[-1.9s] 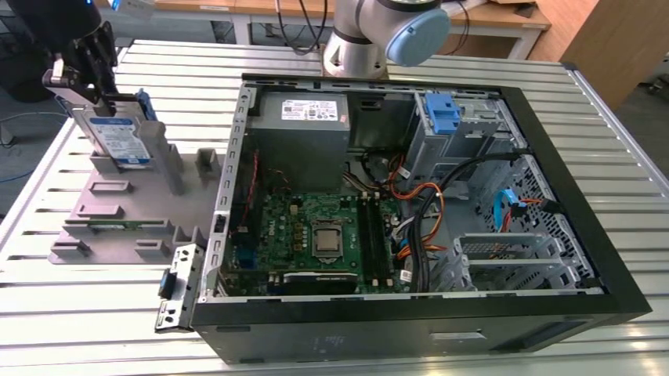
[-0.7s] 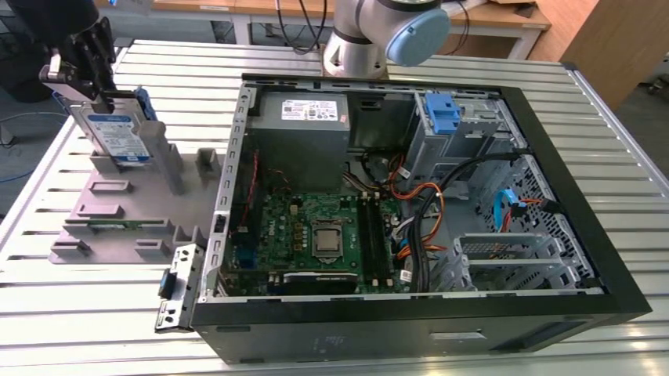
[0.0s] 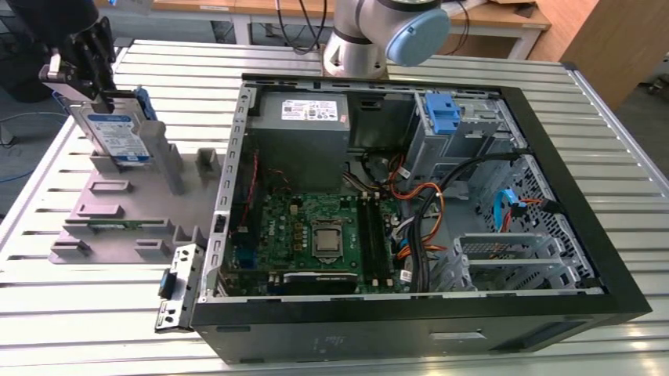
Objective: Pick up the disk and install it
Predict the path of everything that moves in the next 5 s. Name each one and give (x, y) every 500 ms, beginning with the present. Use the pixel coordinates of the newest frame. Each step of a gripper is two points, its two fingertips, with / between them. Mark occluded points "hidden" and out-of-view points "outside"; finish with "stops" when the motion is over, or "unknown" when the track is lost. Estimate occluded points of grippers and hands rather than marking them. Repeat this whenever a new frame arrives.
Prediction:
hard disk in blue caddy: (117, 129) (114, 124) (113, 119) (112, 118) (112, 117) (111, 115) (105, 104) (100, 94) (96, 87) (92, 80) (88, 73)
gripper: (114, 99)/(108, 111) (111, 94)/(105, 106) (108, 87)/(101, 99) (108, 87)/(101, 99) (107, 87)/(101, 99) (106, 84)/(99, 96) (98, 70)/(91, 82) (90, 55)/(82, 67) (81, 38)/(73, 50) (79, 33)/(70, 45) (79, 33)/(70, 45)

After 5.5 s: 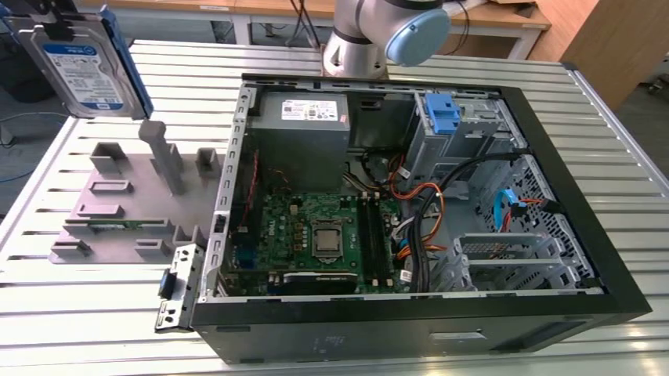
hard disk in blue caddy: (85, 66) (76, 51) (68, 37) (64, 31) (63, 28) (66, 28) (66, 27) (65, 24) (59, 13) (54, 4) (54, 4)
gripper: (74, 24)/(65, 37) (64, 6)/(54, 17) outside outside outside outside outside outside outside outside outside

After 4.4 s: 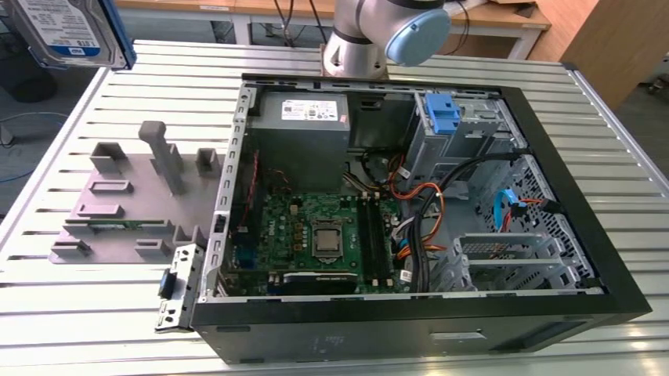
hard disk in blue caddy: (54, 4) (54, 4) (58, 4) (65, 4) (71, 4) (71, 4) (69, 2) (69, 0) (72, 0) (80, 0) (92, 0)

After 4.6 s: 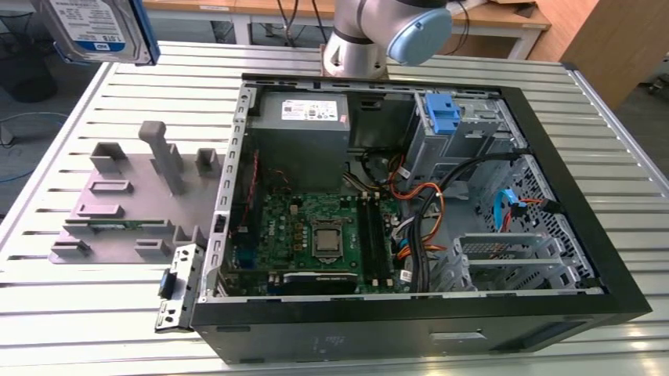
hard disk in blue caddy: (82, 0) (94, 0) (107, 1) (119, 1) (132, 1) (144, 1) (155, 2) (166, 2) (178, 3) (190, 3) (204, 4)

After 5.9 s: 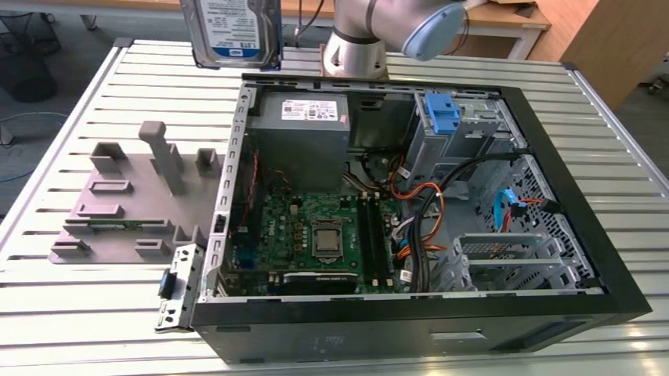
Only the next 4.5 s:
hard disk in blue caddy: (229, 5) (242, 6) (255, 6) (267, 7) (280, 7) (292, 8) (305, 8) (316, 9) (327, 10) (339, 10)

